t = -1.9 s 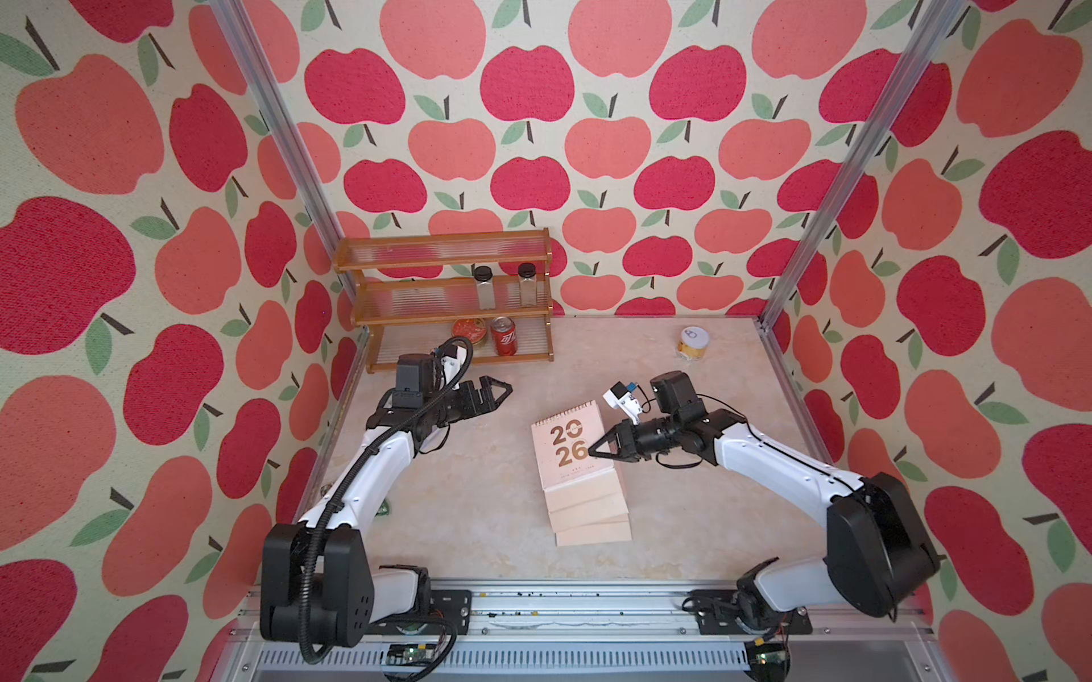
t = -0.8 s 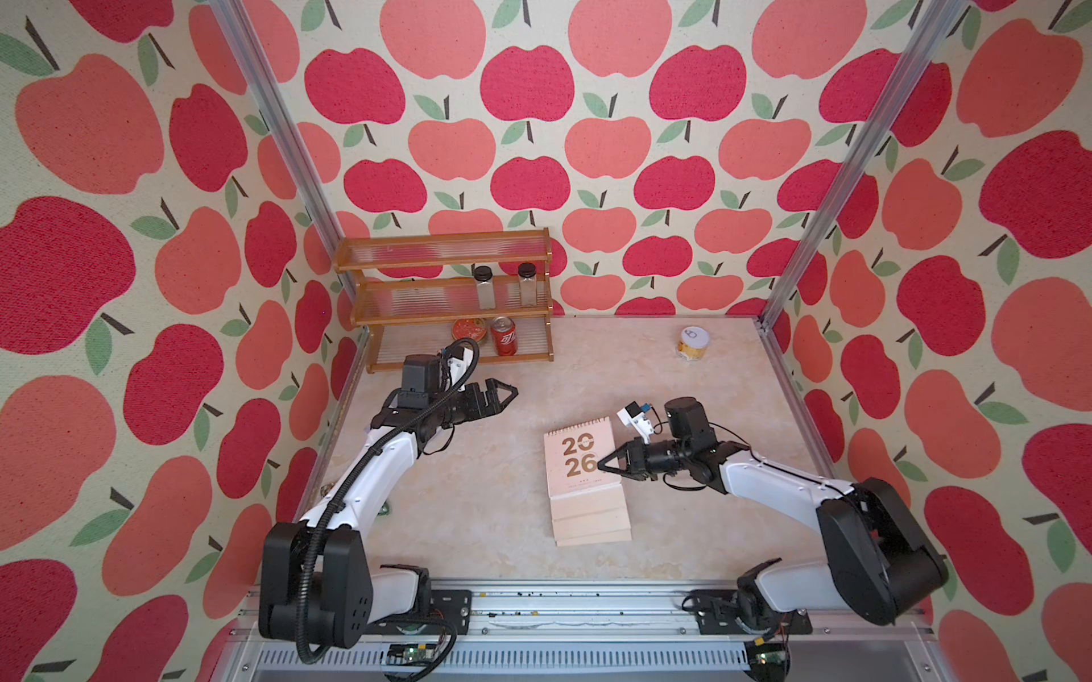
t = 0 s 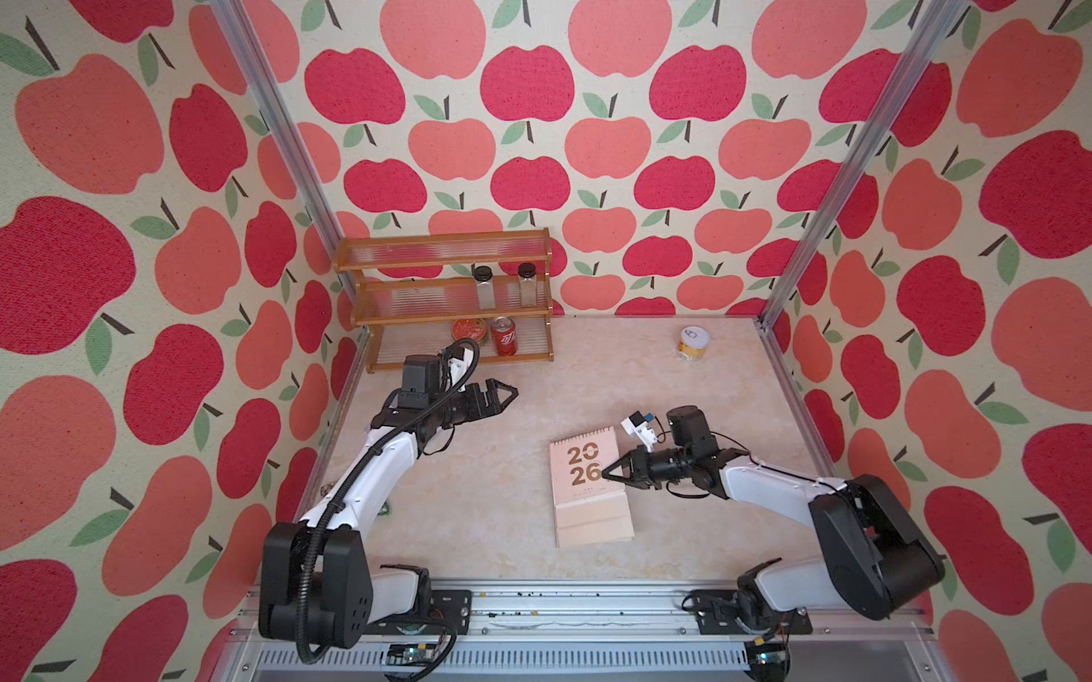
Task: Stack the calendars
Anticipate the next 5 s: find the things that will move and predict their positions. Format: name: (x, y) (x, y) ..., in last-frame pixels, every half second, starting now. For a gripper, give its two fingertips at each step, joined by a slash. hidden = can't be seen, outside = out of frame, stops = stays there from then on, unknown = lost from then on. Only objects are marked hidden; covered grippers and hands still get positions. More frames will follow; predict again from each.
robot's left gripper: (485, 402)/(515, 392) (485, 401)/(515, 392) (485, 401)/(515, 392) (485, 402)/(515, 393) (484, 403)/(514, 394) (484, 404)/(514, 395) (484, 404)/(514, 395) (483, 404)/(514, 395) (456, 400)/(488, 385) (403, 393)/(445, 382) (384, 388)/(427, 392)
robot's right gripper: (603, 474)/(605, 476) (605, 474)/(607, 475) (605, 474)/(615, 480) (617, 465)/(637, 470) (611, 481)/(633, 483) (604, 484)/(627, 484) (603, 487)/(626, 487) (602, 487)/(626, 487) (593, 443)/(631, 438) (567, 407)/(605, 398) (580, 397)/(616, 390)

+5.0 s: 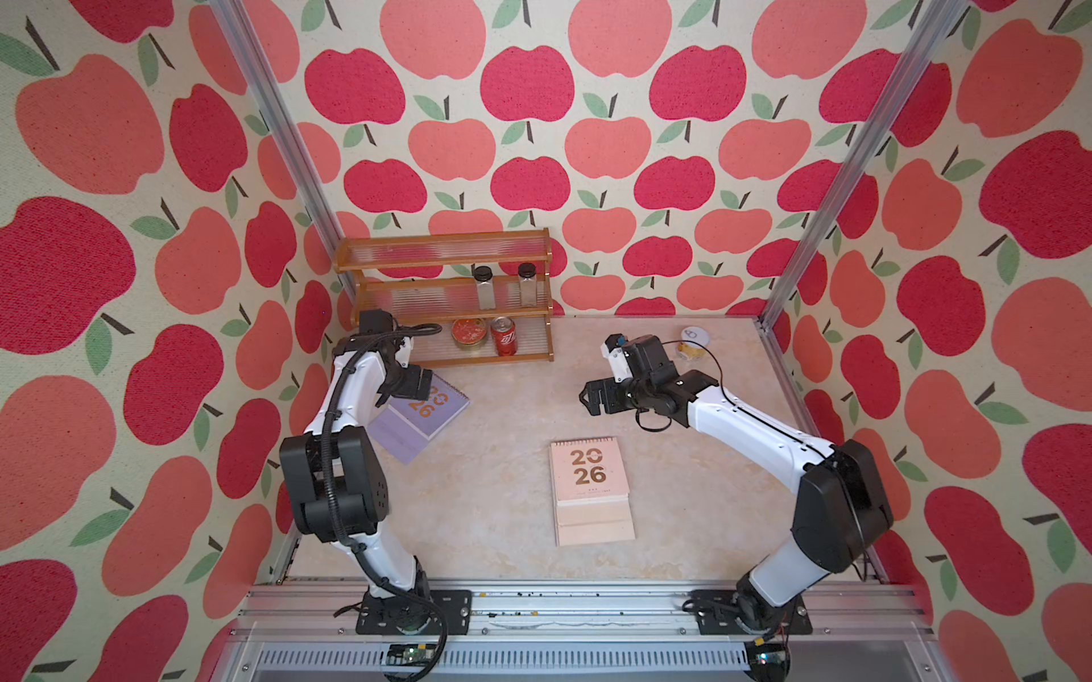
purple 2026 calendar: (418, 416) (418, 416) (418, 416) (421, 416) (438, 421) (458, 423) (466, 423) (466, 423) (467, 422) (473, 419) (481, 418)
robot's left gripper: (384, 388)/(427, 392) (385, 389)/(423, 391) (384, 394)/(420, 394) (392, 402)/(427, 400) (409, 416)/(443, 412) (434, 422)/(468, 414) (412, 420)/(449, 405) (417, 420)/(450, 399) (428, 426)/(459, 403) (443, 417)/(470, 395) (453, 414)/(478, 393)
robot's right gripper: (581, 397)/(616, 390) (590, 398)/(626, 391) (594, 400)/(631, 394) (595, 401)/(632, 395) (578, 402)/(614, 395) (530, 395)/(559, 391) (500, 399)/(525, 398) (489, 415)/(515, 414) stops

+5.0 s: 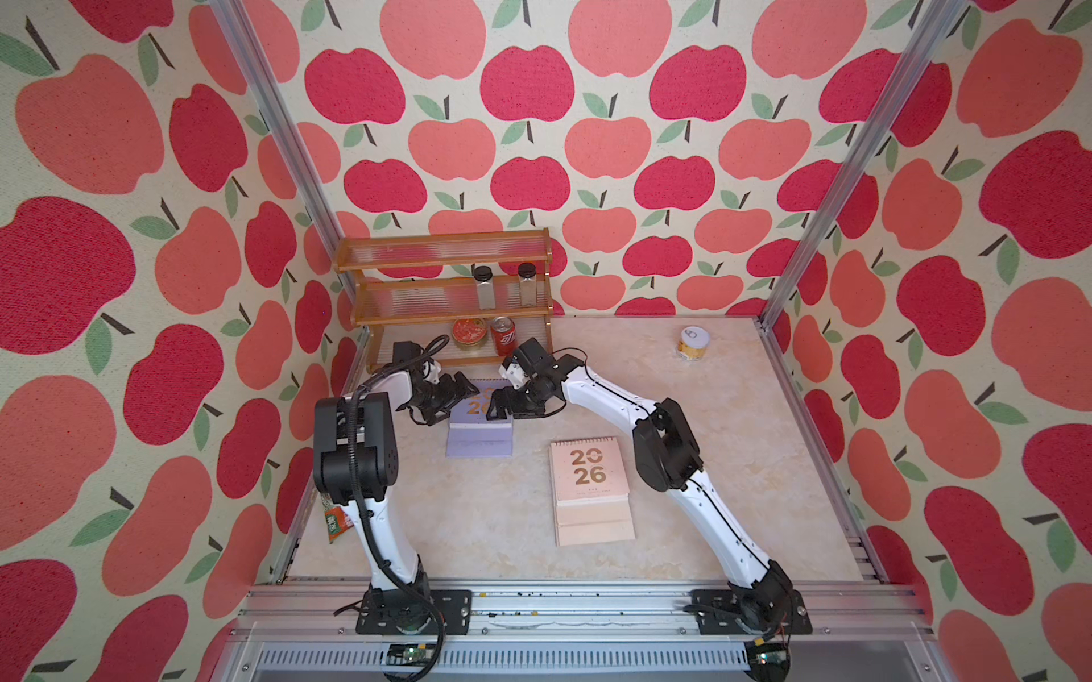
purple 2026 calendar: (481, 418) (481, 416) (481, 413) (480, 410) (479, 409) (481, 410) (491, 412) (493, 411) (531, 392) (568, 441) (583, 475)
robot's left gripper: (453, 414)/(478, 393) (455, 412)/(479, 392) (455, 412)/(478, 392) (455, 412)/(477, 392) (455, 411)/(477, 392) (455, 412)/(477, 393) (463, 418)/(484, 397) (463, 416)/(484, 395) (461, 392)/(487, 377) (469, 378)/(498, 369) (471, 374)/(500, 367)
robot's right gripper: (487, 418)/(513, 417) (489, 415)/(514, 416) (491, 408)/(512, 411) (493, 400)/(509, 403) (493, 398)/(508, 402) (493, 395)/(507, 399) (495, 406)/(508, 409) (501, 405)/(504, 406) (539, 390)/(542, 391) (582, 451)/(585, 452) (596, 473)/(598, 474)

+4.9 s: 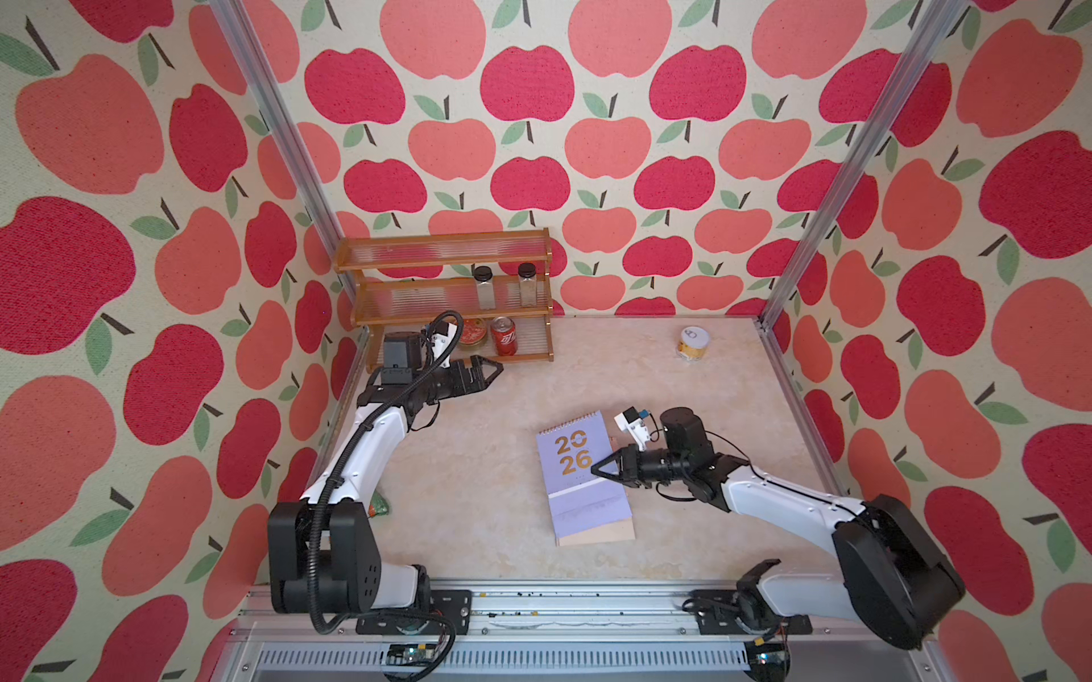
robot's left gripper: (470, 375)/(500, 368) (471, 374)/(501, 367) (472, 374)/(502, 367) (472, 374)/(502, 367) (473, 376)/(503, 369) (473, 376)/(503, 369) (473, 376)/(503, 369) (473, 376)/(503, 369) (439, 382)/(476, 374) (389, 420)/(431, 408) (398, 420)/(439, 412)
robot's right gripper: (593, 470)/(595, 471) (601, 477)/(603, 479) (602, 480)/(604, 482) (602, 482)/(604, 483) (607, 488)/(617, 493) (617, 474)/(638, 480) (607, 465)/(629, 469) (600, 466)/(623, 469) (630, 428)/(667, 428) (699, 415)/(742, 417) (698, 412)/(738, 412)

